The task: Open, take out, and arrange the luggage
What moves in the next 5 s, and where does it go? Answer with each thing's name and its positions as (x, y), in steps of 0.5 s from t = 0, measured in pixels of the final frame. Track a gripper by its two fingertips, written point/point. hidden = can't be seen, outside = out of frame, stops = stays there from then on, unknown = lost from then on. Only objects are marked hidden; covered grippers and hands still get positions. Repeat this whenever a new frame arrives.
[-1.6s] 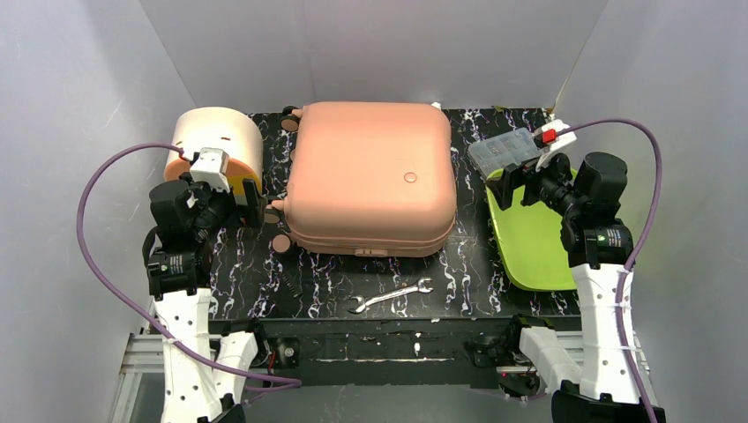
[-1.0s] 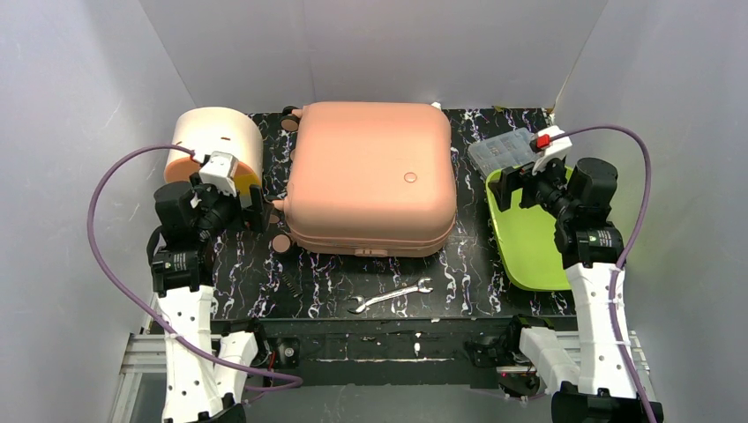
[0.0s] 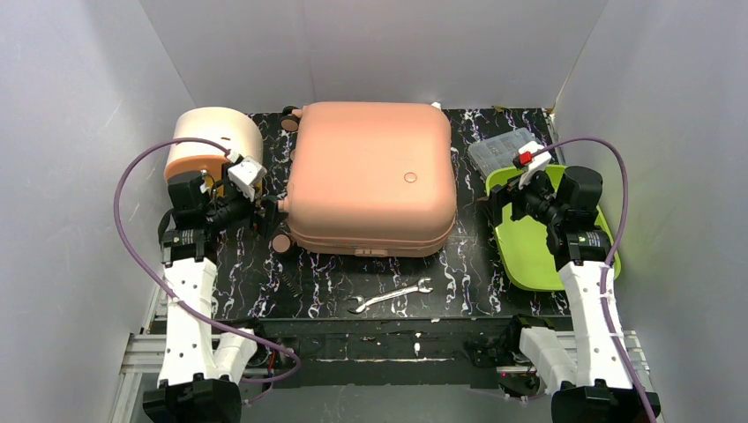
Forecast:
robot's left gripper: (260, 189)/(288, 212) (274, 191)/(290, 223) (287, 208)/(292, 226) (310, 235)/(312, 257) (328, 254)/(327, 275) (338, 254)/(335, 273) (344, 250)/(342, 269) (374, 255)/(371, 267) (384, 216)/(384, 239) (314, 151)/(335, 173) (303, 153)/(321, 171)
robot's right gripper: (478, 199)/(507, 180) (473, 206)/(498, 184) (462, 223)/(480, 197) (464, 220)/(484, 199) (460, 185)/(484, 176) (466, 175)/(494, 165) (467, 185)/(494, 167) (465, 192)/(490, 175) (458, 202)/(481, 186) stops

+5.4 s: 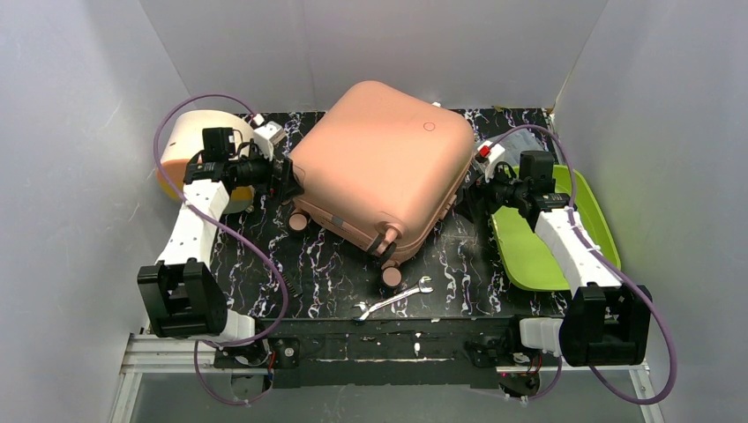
cream round drawer box: (209, 161) (209, 161) (209, 161) (209, 161) (209, 161) (210, 161) (212, 158) (214, 155) (215, 155) (216, 150) (217, 144)
robot's left gripper: (282, 175)/(304, 190) (291, 187)/(301, 196) (307, 207)/(318, 220) (317, 212)/(329, 227) (295, 188)/(305, 212) (300, 191)/(304, 213) (308, 203)/(308, 219) (309, 214)/(309, 229) (277, 216)/(283, 230) (217, 211)/(232, 220) (197, 200)/(213, 206)
robot's right gripper: (454, 207)/(474, 189) (455, 182)/(479, 169) (465, 167)/(492, 157) (471, 142)/(500, 130) (468, 181)/(495, 163) (467, 205)/(491, 187) (470, 205)/(494, 189) (471, 205)/(495, 190) (471, 206)/(494, 191) (469, 208)/(491, 193) (467, 212)/(489, 197)

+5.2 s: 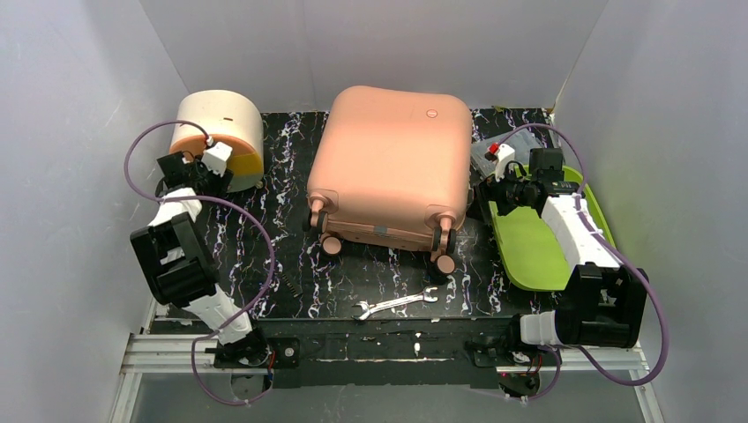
robot's left gripper: (211, 182)/(225, 189) (218, 181)/(233, 189) (278, 197)/(286, 212) (307, 198)/(310, 213) (311, 202)/(312, 211) (312, 206)/(312, 208) (311, 208)/(311, 210) (308, 220)/(308, 222) (309, 222)/(309, 224) (305, 208)/(305, 235) (266, 199)/(286, 225)

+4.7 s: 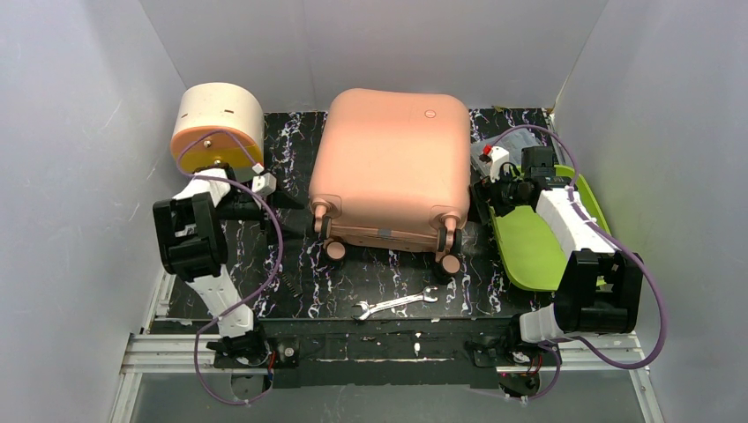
robot's left gripper: (305, 207)/(305, 235) (263, 197)/(284, 223) (248, 185)/(276, 200) (275, 203)/(300, 221) (293, 204)/(312, 223) (298, 206)/(312, 221) (302, 205)/(313, 216) (307, 209)/(312, 215) (306, 213)/(315, 225) (305, 207)/(315, 219) (312, 211)/(315, 216)

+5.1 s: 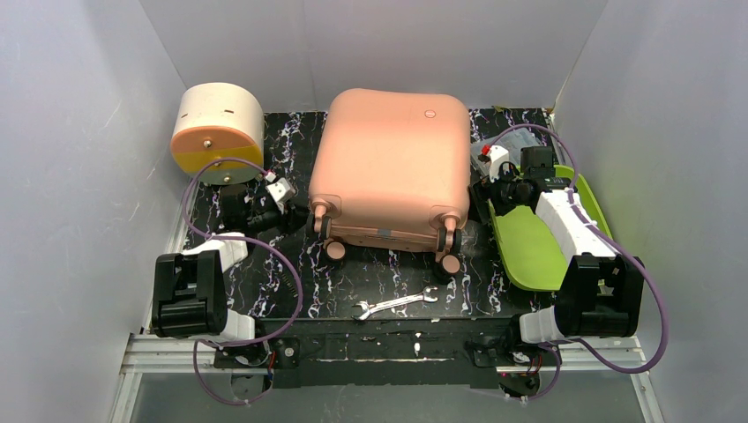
pink hard-shell suitcase: (390, 173) (390, 173) (390, 173) (390, 173) (387, 173) (386, 173) (380, 176) (369, 178) (363, 180) stops
robot's left gripper: (311, 210)/(315, 216) (313, 213)/(314, 214) (309, 221)/(309, 222) (312, 223)/(312, 224) (311, 230)/(311, 231) (311, 235)/(312, 236) (318, 252)/(318, 253) (322, 263)/(322, 265) (329, 283)/(327, 292) (331, 276)/(324, 314) (327, 269)/(323, 307)
robot's right gripper: (466, 215)/(489, 201) (466, 215)/(488, 201) (465, 216)/(488, 201) (462, 215)/(485, 204) (460, 210)/(482, 201) (454, 243)/(470, 220) (445, 256)/(458, 231) (439, 247)/(453, 223) (432, 244)/(445, 222) (432, 234)/(450, 212) (460, 206)/(487, 190)

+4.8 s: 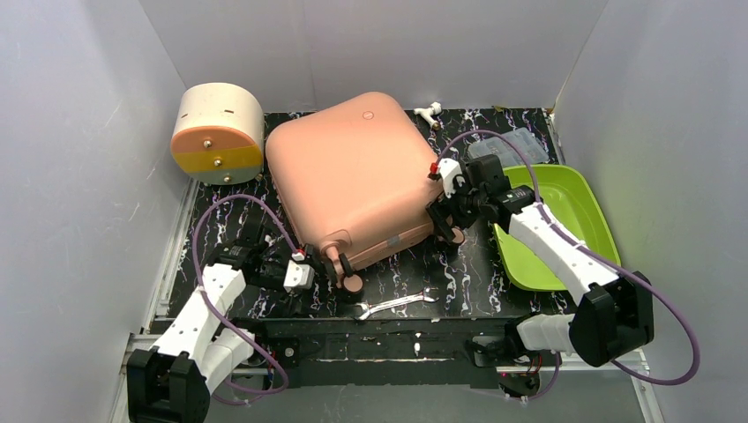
pink hard-shell suitcase: (355, 182) (366, 182) (368, 181) (369, 180) (369, 180) (368, 179) (364, 174) (361, 169) (362, 168) (363, 163) (363, 162)
robot's left gripper: (331, 274)/(324, 312) (326, 264)/(323, 303) (319, 245)/(324, 283) (321, 214)/(327, 253) (325, 220)/(328, 258) (335, 257)/(329, 293) (339, 252)/(334, 287) (340, 246)/(339, 279) (355, 257)/(348, 290) (372, 271)/(362, 301) (372, 271)/(365, 297)
robot's right gripper: (436, 230)/(457, 208) (464, 198)/(492, 183) (464, 194)/(493, 178) (437, 258)/(449, 233) (410, 275)/(409, 246) (404, 282)/(402, 254) (408, 264)/(412, 238) (412, 234)/(422, 212) (408, 247)/(411, 221) (397, 270)/(394, 244) (389, 261)/(388, 244)

